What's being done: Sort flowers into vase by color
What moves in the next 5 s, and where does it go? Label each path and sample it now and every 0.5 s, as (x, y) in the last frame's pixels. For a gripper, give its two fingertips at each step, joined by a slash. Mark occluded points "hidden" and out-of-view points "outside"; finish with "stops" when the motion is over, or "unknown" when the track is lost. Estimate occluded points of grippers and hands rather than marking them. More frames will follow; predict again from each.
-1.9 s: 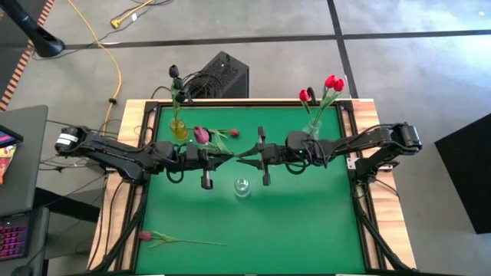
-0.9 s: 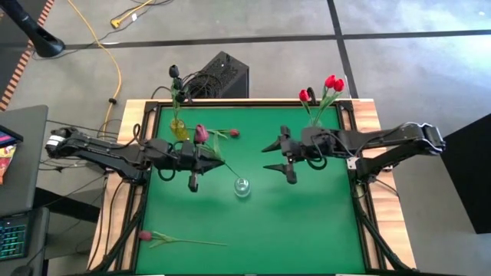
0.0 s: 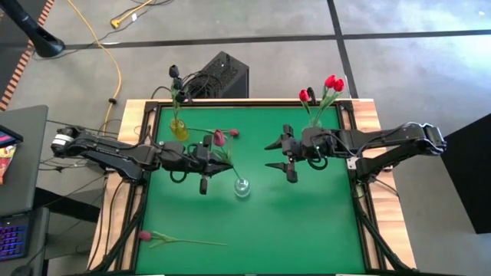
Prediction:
purple tulip: (226, 154) (228, 163) (226, 177) (224, 178) stops
purple tulip: (173, 239) (173, 239) (173, 239) (173, 239) (173, 239) (173, 239) (173, 239) (173, 236) (174, 228) (177, 215) (182, 198)
robot's left gripper: (233, 167)/(233, 167) (234, 175)/(234, 175) (229, 175)/(228, 183) (207, 178)/(206, 186) (195, 206)/(194, 214) (187, 223)/(186, 232) (190, 239)/(188, 248) (188, 233)/(188, 234) (196, 227)/(196, 227) (200, 238)/(200, 238) (191, 219)/(191, 219)
robot's right gripper: (266, 165)/(265, 150) (266, 166)/(265, 150) (266, 166)/(265, 150) (266, 166)/(266, 151) (266, 167)/(266, 151) (270, 180)/(268, 165) (271, 182)/(269, 166) (272, 182)/(269, 166) (272, 182)/(269, 166) (271, 177)/(268, 161) (270, 172)/(267, 156)

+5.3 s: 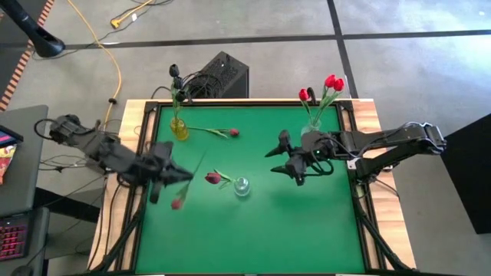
purple tulip: (186, 188) (188, 176) (192, 169) (197, 168) (202, 168) (199, 164) (196, 157) (205, 124) (211, 108) stops
robot's left gripper: (193, 178)/(193, 178) (198, 155)/(198, 155) (212, 149)/(212, 149) (218, 150)/(218, 150) (218, 151)/(218, 151) (223, 143)/(224, 146) (209, 114)/(211, 122) (204, 104)/(206, 112) (223, 117)/(223, 126) (235, 121)/(235, 130) (234, 120)/(234, 129)
robot's right gripper: (271, 171)/(266, 156) (261, 153)/(257, 144) (237, 137)/(235, 130) (231, 134)/(228, 129) (230, 132)/(229, 130) (232, 142)/(232, 142) (233, 135)/(233, 134) (232, 139)/(232, 139) (235, 132)/(235, 131) stops

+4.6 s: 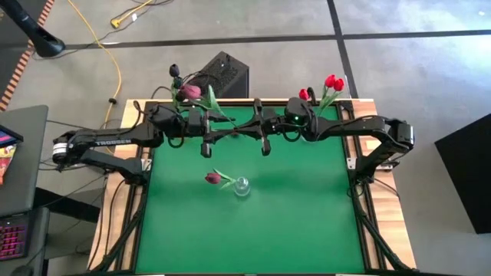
purple tulip: (208, 104) (211, 107) (210, 109) (209, 111) (209, 113) (232, 131) (241, 141) (237, 138) (231, 134) (214, 132) (212, 134)
robot's left gripper: (234, 120)/(234, 130) (234, 120)/(234, 129) (233, 121)/(233, 124) (233, 123)/(233, 123) (227, 135)/(227, 135) (243, 153)/(243, 153) (244, 161)/(244, 161) (243, 160)/(243, 160) (235, 145)/(235, 145) (225, 150)/(225, 150) (227, 148)/(227, 148)
robot's right gripper: (235, 129)/(235, 129) (235, 132)/(235, 131) (235, 130)/(235, 129) (239, 136)/(237, 129) (269, 136)/(266, 122) (276, 149)/(272, 135) stops

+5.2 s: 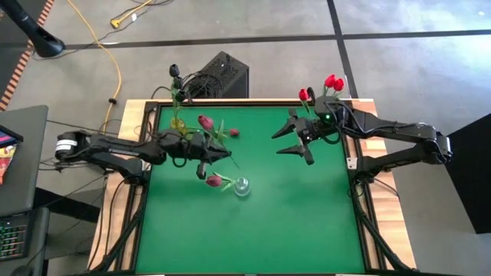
purple tulip: (216, 136) (216, 143) (220, 148) (223, 153) (218, 156) (229, 163) stops
robot's left gripper: (231, 154)/(231, 154) (230, 162)/(230, 162) (234, 165)/(234, 165) (234, 170)/(234, 170) (234, 171)/(233, 173) (233, 174)/(230, 180) (220, 167)/(219, 174) (207, 147)/(206, 155) (200, 116)/(201, 125) (225, 92)/(226, 100) (221, 113)/(221, 120)
robot's right gripper: (277, 152)/(272, 138) (276, 151)/(272, 136) (276, 151)/(272, 136) (273, 151)/(269, 137) (258, 143)/(256, 130) (251, 131)/(251, 121) (248, 130)/(248, 120) (249, 132)/(249, 122) (252, 133)/(252, 123) (252, 143)/(251, 134) (265, 152)/(264, 142)

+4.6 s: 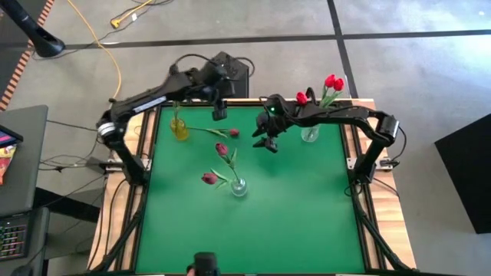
purple tulip: (218, 133) (218, 133) (218, 133) (218, 133) (223, 131) (227, 101) (199, 98) (195, 132) (222, 153) (233, 157) (234, 157)
robot's left gripper: (227, 94)/(228, 102) (221, 116)/(220, 123) (217, 124)/(216, 130) (213, 128)/(212, 134) (217, 133)/(217, 134) (238, 106)/(238, 106) (213, 92)/(213, 92) (196, 144)/(196, 144) (237, 158)/(237, 158) stops
robot's right gripper: (253, 146)/(252, 136) (267, 149)/(266, 138) (275, 148)/(274, 137) (275, 148)/(274, 137) (275, 149)/(273, 139) (278, 150)/(276, 139) (276, 156)/(275, 145) (271, 161)/(271, 150) (271, 173)/(271, 161) (273, 179)/(272, 166) (273, 179)/(272, 166)

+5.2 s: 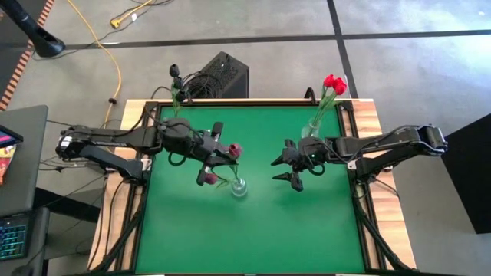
purple tulip: (235, 157) (234, 157) (234, 158) (237, 161) (242, 165) (241, 167) (242, 170) (246, 175) stops
robot's left gripper: (237, 163)/(237, 163) (239, 163)/(239, 163) (237, 164)/(237, 164) (240, 167)/(240, 167) (243, 171)/(243, 171) (241, 172)/(241, 172) (239, 167)/(237, 174) (234, 154)/(231, 164) (228, 151)/(224, 162) (205, 134)/(204, 144) (188, 136)/(189, 145)
robot's right gripper: (273, 179)/(272, 166) (273, 178)/(272, 166) (273, 178)/(272, 165) (273, 178)/(272, 165) (273, 179)/(272, 166) (273, 179)/(272, 166) (273, 179)/(272, 166) (273, 179)/(272, 166) (271, 178)/(270, 165) (277, 157)/(276, 143) (282, 133)/(284, 122)

